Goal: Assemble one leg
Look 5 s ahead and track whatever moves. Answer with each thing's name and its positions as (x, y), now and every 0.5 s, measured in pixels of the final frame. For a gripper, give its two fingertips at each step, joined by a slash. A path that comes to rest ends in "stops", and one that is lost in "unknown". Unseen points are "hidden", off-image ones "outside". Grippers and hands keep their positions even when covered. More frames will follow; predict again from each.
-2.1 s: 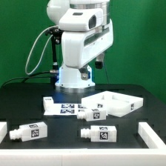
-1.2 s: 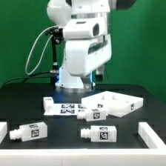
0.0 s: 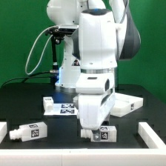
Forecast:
white table leg: (100, 134) (93, 127) (80, 117) (50, 97) (43, 104) (32, 116) stops
gripper: (98, 137)/(104, 127) (99, 140)/(103, 133) (80, 121)/(84, 118) (50, 102)/(55, 100) (37, 108)/(43, 106) (29, 121)/(35, 118) (25, 122)/(40, 115) (51, 96)/(66, 91) (60, 97)/(74, 92) (73, 98)/(86, 94) (96, 100)/(108, 96)

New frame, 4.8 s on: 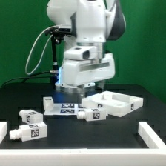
white square tabletop: (113, 103) (113, 104) (113, 104) (114, 103) (114, 103) (114, 103) (116, 105) (124, 84) (118, 80) (117, 85) (115, 89)
gripper: (84, 98)/(97, 94) (97, 108)/(109, 103) (101, 109)/(113, 106) (102, 107)/(114, 104) (101, 111)/(113, 107) (101, 113)/(114, 109) (107, 111)/(109, 110) (105, 90)/(106, 90) (94, 84)/(95, 84) (88, 90)/(90, 90) (87, 91)/(89, 91)

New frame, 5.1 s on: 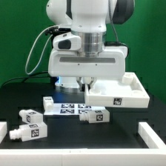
white square tabletop: (115, 90) (111, 102) (108, 114) (110, 125) (111, 129) (115, 138) stops
gripper: (86, 91)/(88, 91) (73, 101)/(76, 101) (73, 108)/(76, 108) (75, 127)/(77, 127) (75, 132)/(77, 132) (80, 144)/(82, 144) (78, 144)/(84, 144) (59, 113)/(85, 113) (56, 112)/(83, 109) (30, 113)/(52, 108) (25, 115)/(47, 111)

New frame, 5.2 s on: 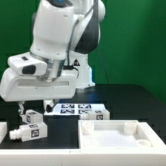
white table leg: (32, 116) (32, 116) (32, 116) (32, 116) (32, 116) (32, 116) (42, 109) (54, 94) (83, 95) (111, 96) (139, 96)
gripper: (24, 114)/(46, 112) (29, 113)/(51, 110) (25, 113)/(46, 109) (26, 117)/(46, 114) (26, 118)/(46, 115) (28, 119)/(45, 116) (47, 102)/(56, 101) (52, 95)/(62, 94) (83, 78)/(94, 78) (86, 78)/(99, 78) (128, 84)/(142, 84)

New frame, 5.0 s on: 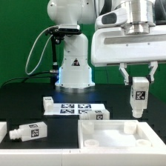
white table leg: (139, 96) (137, 102) (138, 112) (140, 117) (142, 121) (145, 126) (145, 127) stops
gripper: (128, 84)/(142, 84) (130, 87)/(143, 87) (132, 101)/(145, 102) (139, 104)/(152, 103) (140, 108)/(152, 108) (140, 115)/(153, 114) (139, 116)/(153, 115) (125, 118)/(154, 117) (127, 120)/(157, 120) (134, 119)/(156, 119) (139, 119)/(152, 120)

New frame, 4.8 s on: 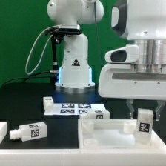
gripper: (138, 119)/(152, 119) (141, 119)/(154, 121) (144, 119)/(151, 122) (141, 119)/(154, 122) (133, 119)/(161, 121) (132, 121)/(159, 120) (137, 121)/(151, 121) (138, 119)/(148, 122) (140, 119)/(146, 123) (136, 117)/(161, 123) (131, 120)/(162, 122)

